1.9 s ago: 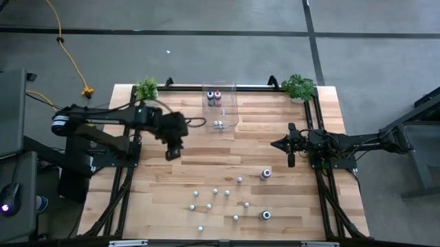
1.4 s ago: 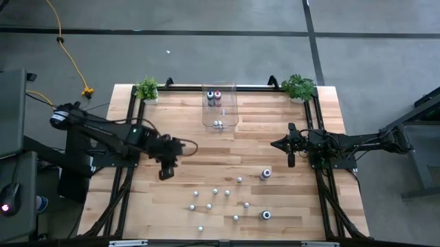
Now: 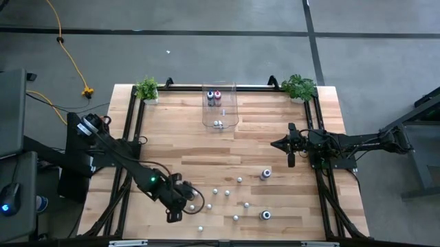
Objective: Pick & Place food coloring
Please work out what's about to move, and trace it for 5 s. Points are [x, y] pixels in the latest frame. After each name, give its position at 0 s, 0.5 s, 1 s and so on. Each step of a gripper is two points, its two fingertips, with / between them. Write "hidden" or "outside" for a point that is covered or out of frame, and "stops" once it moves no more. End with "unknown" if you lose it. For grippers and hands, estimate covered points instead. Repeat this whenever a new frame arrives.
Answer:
left gripper: [184, 204]/[187, 194] [178, 201]/[184, 193] [180, 199]/[188, 191] [185, 203]/[193, 196] [185, 208]/[193, 200] [188, 210]/[196, 203] stops

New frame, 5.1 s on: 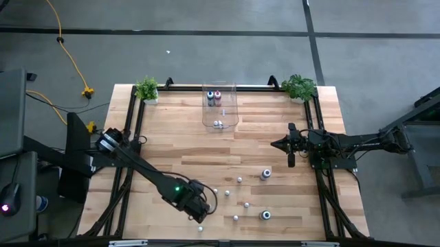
left gripper: [191, 209]/[196, 205] [197, 188]/[202, 184] [212, 133]/[214, 128] [217, 116]/[218, 110] [219, 108]/[219, 103] [220, 107]/[220, 102] [221, 112]/[221, 106] [222, 117]/[222, 111] [222, 119]/[222, 113] stops

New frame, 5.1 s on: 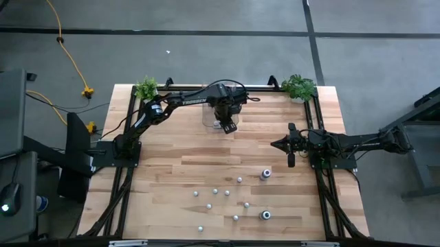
left gripper: [221, 121]/[223, 113] [223, 115]/[224, 107] [224, 113]/[226, 105] [226, 119]/[228, 111] [219, 152]/[222, 144] [201, 207]/[205, 199] [197, 205]/[200, 196] [192, 203]/[196, 193] [192, 198]/[197, 188] stops

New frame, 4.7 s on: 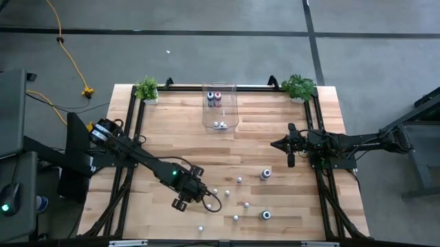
left gripper: [193, 198]/[198, 189] [194, 197]/[198, 190] [195, 192]/[199, 187] [203, 173]/[206, 168] [209, 150]/[212, 146] [209, 117]/[213, 113] [207, 105]/[211, 100] [212, 108]/[216, 104] [215, 111]/[219, 107] [216, 113]/[220, 109] [217, 115]/[221, 111]

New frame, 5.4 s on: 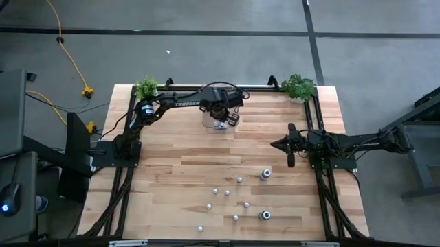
left gripper: [217, 116]/[221, 112] [216, 117]/[222, 111] [215, 117]/[223, 110] [215, 115]/[222, 109] [214, 114]/[221, 107] [214, 117]/[221, 110] [213, 135]/[220, 128] [198, 149]/[204, 141] [182, 176]/[189, 169] [167, 207]/[175, 200] [170, 218]/[177, 210]

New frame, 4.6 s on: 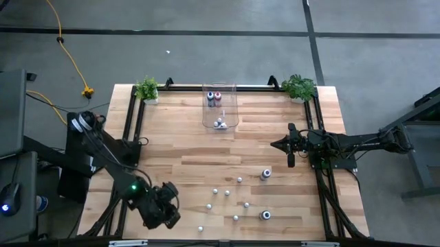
left gripper: [164, 213]/[172, 207] [172, 220]/[178, 211] [180, 224]/[186, 215] [184, 225]/[191, 217] [192, 229]/[198, 221] [195, 231]/[202, 224] [197, 231]/[203, 225] [198, 231]/[202, 226] [199, 231]/[203, 226] [204, 225]/[207, 220] [212, 209]/[215, 203]

